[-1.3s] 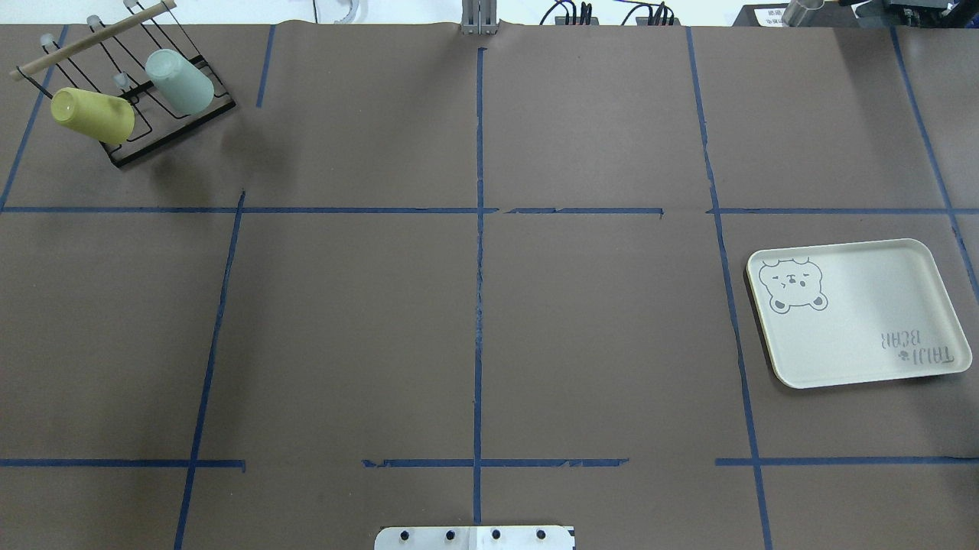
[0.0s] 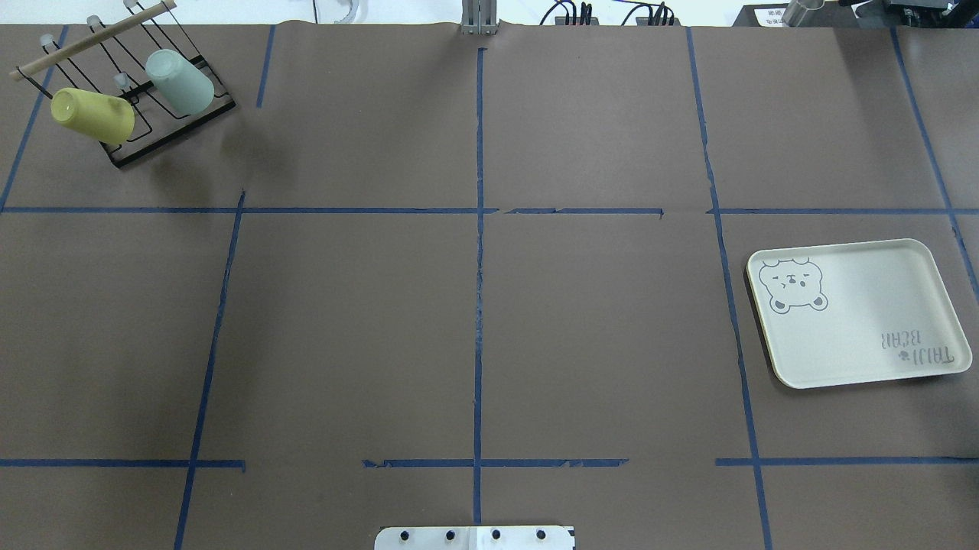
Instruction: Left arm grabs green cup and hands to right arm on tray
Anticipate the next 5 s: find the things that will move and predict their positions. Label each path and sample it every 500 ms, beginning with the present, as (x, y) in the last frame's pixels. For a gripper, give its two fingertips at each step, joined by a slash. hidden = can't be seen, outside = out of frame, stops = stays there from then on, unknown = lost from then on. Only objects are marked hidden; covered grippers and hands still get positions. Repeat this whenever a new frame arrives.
robot's left gripper: outside outside (37, 57)/(105, 58) (104, 53)/(165, 52) (128, 55)/(186, 54) (145, 67)/(202, 67) stops

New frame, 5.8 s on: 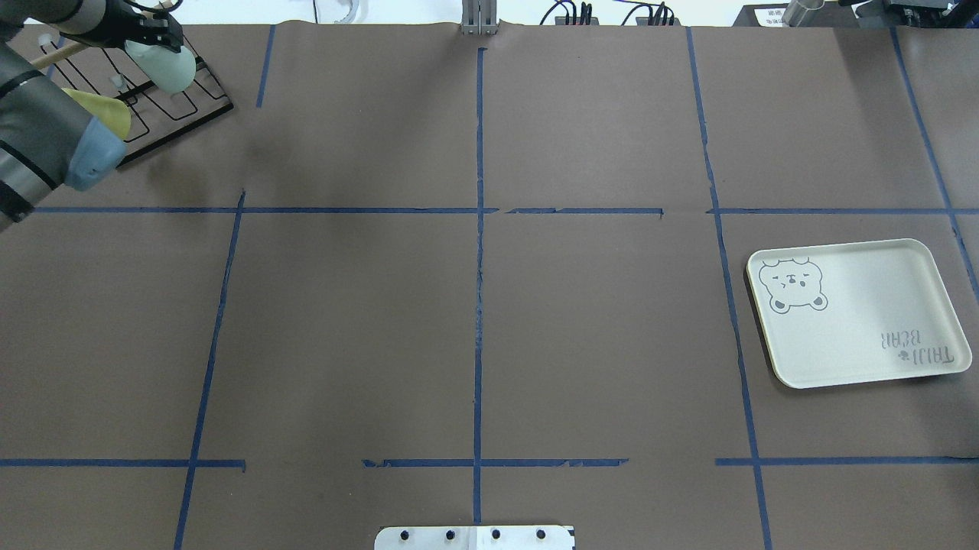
pale green cup: (161, 58) (140, 44) (163, 51) (234, 84) (305, 118) (365, 158) (397, 186) (421, 205) (426, 218) (432, 231) (436, 236)
robot's left gripper: (135, 46)/(177, 45) (100, 22)/(146, 20) (132, 39)/(174, 25) (213, 77)/(248, 55) (276, 111)/(302, 82) (348, 165)/(367, 131) (380, 196)/(394, 157) (406, 216)/(416, 172) (411, 227)/(420, 183) (416, 238)/(426, 195) (422, 245)/(432, 203)
robot's right gripper: outside outside outside (843, 197)/(895, 203) (681, 180)/(723, 201) (593, 185)/(623, 219) (555, 214)/(566, 252) (510, 218)/(519, 258) (485, 193)/(497, 236) (476, 186)/(488, 231) (472, 185)/(484, 231)

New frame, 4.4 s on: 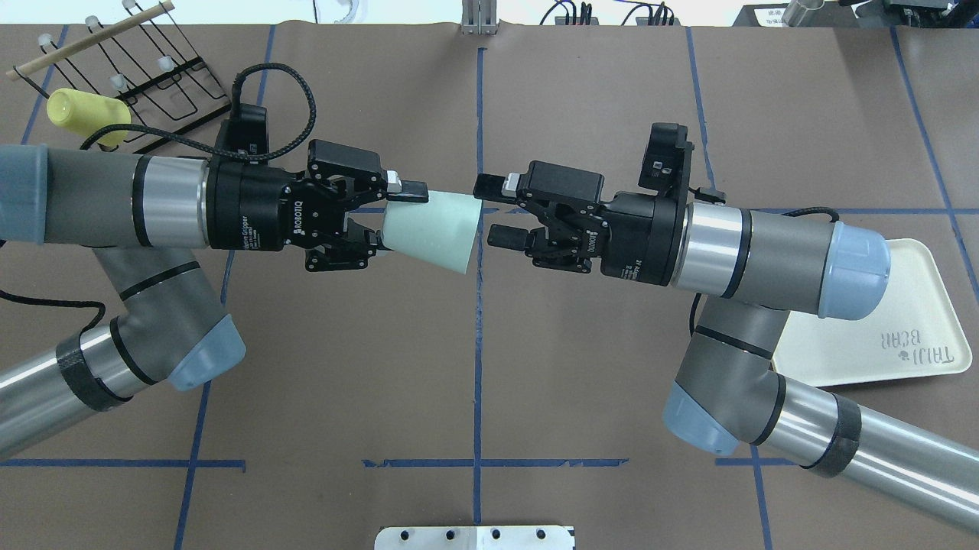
pale green cup: (431, 231) (435, 235) (439, 239) (442, 243) (442, 243) (442, 245) (442, 247) (444, 251) (456, 253) (509, 245) (617, 234)
robot's left gripper: (416, 237)/(426, 194) (421, 244)/(431, 202) (425, 249)/(435, 207) (427, 249)/(437, 206) (427, 249)/(437, 206) (427, 249)/(437, 206) (419, 258)/(433, 197) (414, 251)/(428, 191) (390, 195)/(408, 135) (306, 175)/(350, 138) (184, 205)/(253, 203)
robot's right gripper: (477, 186)/(488, 231) (472, 185)/(484, 231) (466, 190)/(479, 235) (458, 200)/(471, 241) (449, 209)/(457, 232) (447, 217)/(451, 227) (445, 230)/(445, 232) (447, 232)/(447, 234) (452, 240)/(453, 242) (490, 221)/(492, 222) (587, 227)/(589, 228)

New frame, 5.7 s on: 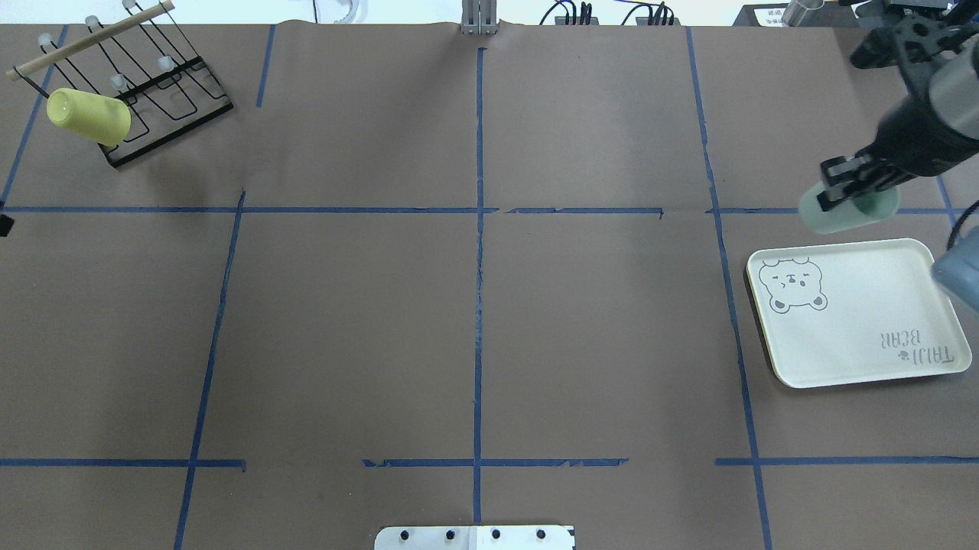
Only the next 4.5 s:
pale green cup: (847, 205) (926, 225) (948, 249) (944, 262) (905, 282) (887, 290) stops
robot's left gripper: outside/(19, 228) outside outside outside outside outside outside outside outside outside
robot's right gripper: (811, 207)/(813, 206) (907, 230)/(909, 230) (939, 266)/(942, 265) (928, 264)/(931, 264) (876, 290)/(877, 289) (853, 302)/(875, 297) (880, 270)/(938, 258) outside outside outside

